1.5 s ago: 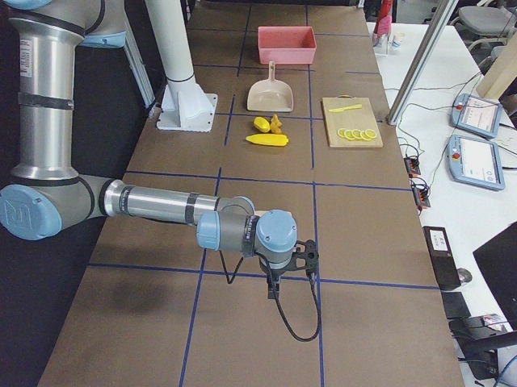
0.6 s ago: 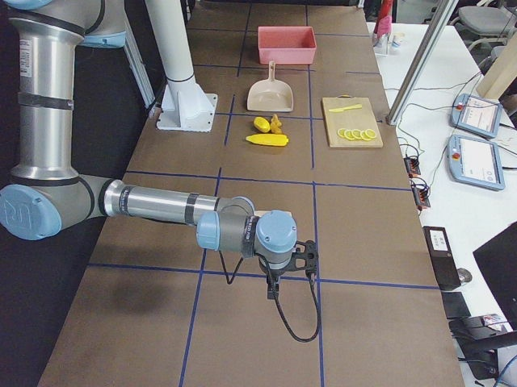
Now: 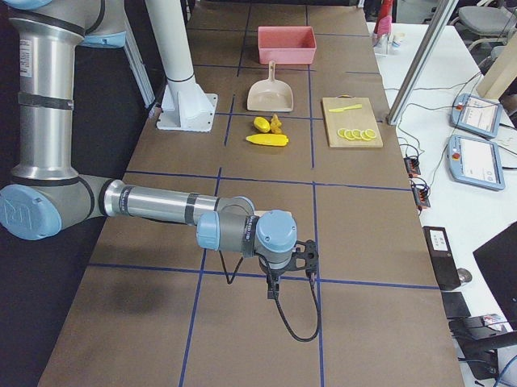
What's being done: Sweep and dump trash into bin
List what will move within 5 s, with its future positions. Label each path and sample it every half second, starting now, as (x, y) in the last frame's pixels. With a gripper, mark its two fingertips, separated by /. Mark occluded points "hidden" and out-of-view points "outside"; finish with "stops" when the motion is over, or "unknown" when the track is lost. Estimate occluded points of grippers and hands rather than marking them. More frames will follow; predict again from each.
robot's left gripper: outside outside outside (305, 1)/(298, 8) (308, 12)/(298, 18) (303, 24)/(290, 29) (292, 37)/(277, 40) (283, 52)/(266, 52) (280, 60)/(263, 58) (280, 63)/(263, 61) (281, 64)/(264, 63)
robot's right gripper: (273, 259)/(273, 289) (274, 259)/(273, 289) (274, 259)/(273, 289) (273, 260)/(272, 291) (272, 259)/(271, 289) (272, 258)/(270, 288) (272, 257)/(270, 287) (277, 247)/(274, 276) (282, 219)/(278, 247) (278, 188)/(272, 212) (265, 186)/(258, 209)

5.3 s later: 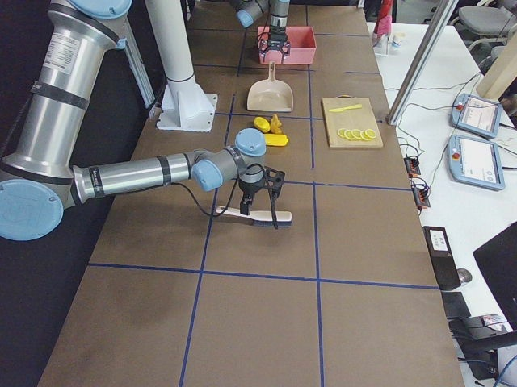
beige hand brush with dark bristles: (260, 217) (260, 217) (260, 217) (260, 217) (260, 217) (262, 214) (264, 210) (266, 206) (269, 198) (273, 189) (277, 180)
robot's right gripper: (255, 192)/(248, 213) (248, 200)/(242, 220) (243, 205)/(238, 225) (238, 205)/(233, 224) (234, 208)/(231, 220) (233, 208)/(230, 220) (232, 211)/(230, 217) (236, 205)/(234, 210) (242, 188)/(240, 193) (247, 177)/(246, 183) (248, 174)/(247, 180)

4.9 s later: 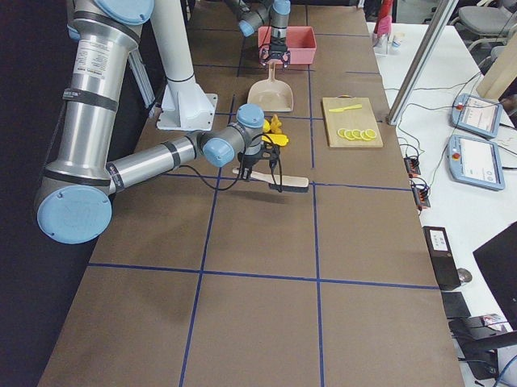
beige hand brush with dark bristles: (276, 181) (278, 177) (279, 174) (281, 171) (277, 163) (271, 154) (267, 149) (263, 145) (262, 140) (260, 135) (259, 126)
yellow toy corn cob: (267, 139) (267, 139) (267, 139) (267, 139) (267, 139) (267, 139) (267, 139) (267, 138) (267, 134) (266, 129) (264, 121)
yellow oval toy potato: (262, 124) (262, 124) (262, 124) (262, 124) (262, 124) (262, 124) (262, 124) (262, 124) (261, 123) (259, 121) (257, 114)
tan toy ginger root: (275, 124) (275, 124) (275, 124) (275, 124) (275, 124) (275, 124) (275, 124) (275, 124) (275, 121) (273, 117) (271, 110)
robot's left gripper: (281, 72)/(265, 71) (277, 75)/(262, 73) (272, 77)/(262, 76) (270, 76)/(265, 76) (269, 71)/(264, 70) (270, 72)/(264, 72) (269, 74)/(263, 74) stops
robot's right gripper: (248, 175)/(247, 180) (250, 172)/(249, 177) (251, 169)/(250, 175) (252, 168)/(251, 174) (255, 153)/(254, 158) (246, 147)/(245, 152) (239, 147)/(239, 152) (238, 142)/(238, 146) (236, 140)/(236, 144) (235, 132)/(235, 135) (234, 122)/(233, 125)

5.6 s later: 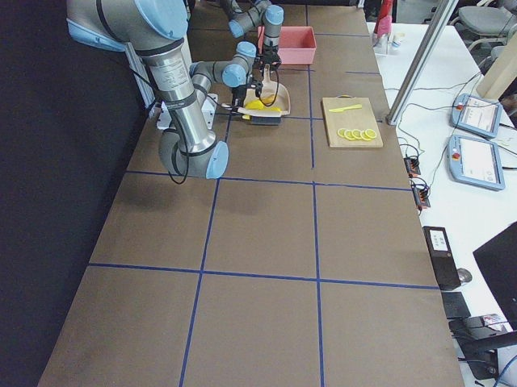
beige hand brush with dark bristles: (257, 115) (259, 109) (261, 105) (263, 103) (265, 101) (267, 98) (269, 94) (276, 95) (282, 97) (284, 97) (288, 96)
yellow toy corn cob: (263, 112) (264, 103) (264, 101) (264, 105) (263, 108) (262, 108) (261, 107) (259, 107) (258, 106) (259, 104) (267, 99)
yellow oval toy potato: (254, 106) (256, 98) (256, 96) (256, 96) (256, 97) (255, 98) (253, 99) (250, 99) (249, 98) (250, 96) (258, 91)
tan toy ginger root: (268, 102) (269, 95) (269, 92) (269, 93) (268, 94) hidden hidden hidden (264, 96) (265, 95) (272, 89)
robot's right gripper: (233, 113)/(232, 116) (235, 106)/(235, 109) (238, 102)/(238, 106) (240, 100)/(239, 104) (242, 99)/(241, 103) (243, 96)/(243, 100) (245, 91)/(245, 95) (253, 90)/(253, 95) (257, 93)/(256, 97) stops

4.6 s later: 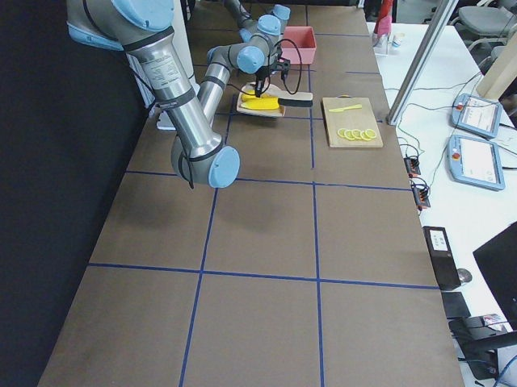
beige hand brush with dark bristles: (284, 98) (289, 96) (293, 95) (299, 96) (303, 101) (305, 109) (302, 121) (290, 137) (276, 156) (268, 165) (267, 167)
beige dustpan: (262, 97) (272, 89) (283, 79) (296, 65) (300, 46) (300, 25) (300, 9) (300, 3) (299, 4) (297, 7) (295, 8)
yellow toy corn cob: (259, 104) (269, 97) (280, 88) (293, 73) (299, 54) (300, 31) (301, 15) (301, 8) (299, 8) (298, 12) (296, 15)
yellow oval toy potato: (250, 96) (261, 89) (272, 80) (285, 67) (290, 49) (289, 28) (288, 12) (288, 6) (287, 7) (286, 10) (284, 12)
tan toy ginger root: (265, 94) (275, 88) (286, 79) (298, 64) (302, 45) (300, 24) (299, 8) (298, 3) (296, 2) (294, 3) (292, 5)
robot's left gripper: (264, 82)/(259, 80) (273, 77)/(267, 76) (287, 65)/(281, 64) (291, 49)/(285, 48) (288, 26)/(282, 26) (286, 10)/(281, 10) (286, 2)/(281, 2) outside outside outside outside
robot's right gripper: (258, 93)/(257, 97) (261, 91)/(260, 95) (269, 91)/(267, 95) (273, 92)/(272, 96) (276, 94)/(275, 98) (282, 100)/(281, 105) (270, 120)/(269, 125) (258, 135)/(257, 140) (245, 151)/(244, 155) (236, 160)/(235, 165) (235, 161)/(234, 166)

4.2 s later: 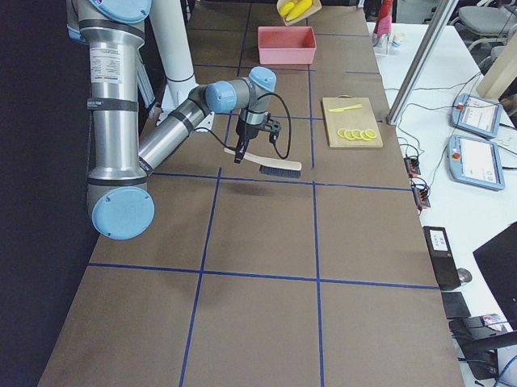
beige hand brush with dark bristles: (269, 164) (268, 166) (266, 168) (265, 169) (265, 169) (265, 169) (265, 180) (264, 196) (264, 203) (265, 211) (265, 217)
beige dustpan: (298, 6) (296, 7) (294, 9) (293, 10) (290, 7) (288, 4) (289, 3) (293, 4) (290, 15) (286, 27) (283, 37)
yellow toy corn cob: (299, 10) (297, 13) (295, 16) (293, 20) (289, 32) (286, 45) (284, 49) (284, 49) hidden hidden hidden
yellow oval toy potato: (287, 8) (285, 11) (284, 13) (282, 16) (276, 28) (269, 42) (267, 46) (267, 46) hidden hidden hidden
tan toy ginger root: (295, 2) (293, 4) (292, 6) (290, 8) (289, 23) (289, 40) (288, 45) (288, 45) hidden hidden hidden
robot's left gripper: outside outside outside outside outside outside outside outside outside (276, 1)/(271, 2) (276, 11)/(270, 12)
robot's right gripper: (239, 156)/(238, 161) (235, 161)/(234, 166) (235, 161)/(233, 166) (235, 161)/(233, 165) (235, 161)/(234, 166) (235, 161)/(233, 166) (233, 167)/(231, 171) (233, 184)/(232, 189) (235, 202)/(233, 207) (236, 209)/(235, 215) (237, 210)/(234, 218)

